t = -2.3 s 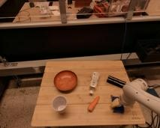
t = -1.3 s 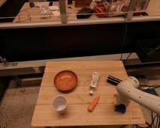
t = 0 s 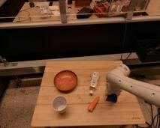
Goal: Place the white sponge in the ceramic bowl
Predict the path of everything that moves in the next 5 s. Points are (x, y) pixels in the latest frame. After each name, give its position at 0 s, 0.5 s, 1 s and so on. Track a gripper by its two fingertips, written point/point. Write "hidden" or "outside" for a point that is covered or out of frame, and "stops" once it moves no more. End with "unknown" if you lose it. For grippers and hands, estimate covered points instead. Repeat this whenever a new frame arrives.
blue sponge: (112, 95) (96, 81) (81, 71) (76, 69) (75, 74) (71, 77) (69, 80) (68, 82) stops
robot's right gripper: (112, 96)/(111, 96) (95, 82)/(94, 82) (79, 70)/(78, 70) (76, 71)/(75, 71) (74, 76)/(73, 76) (72, 79)/(66, 80) (74, 79)/(60, 82) (74, 79)/(59, 81) (74, 78)/(59, 80) stops

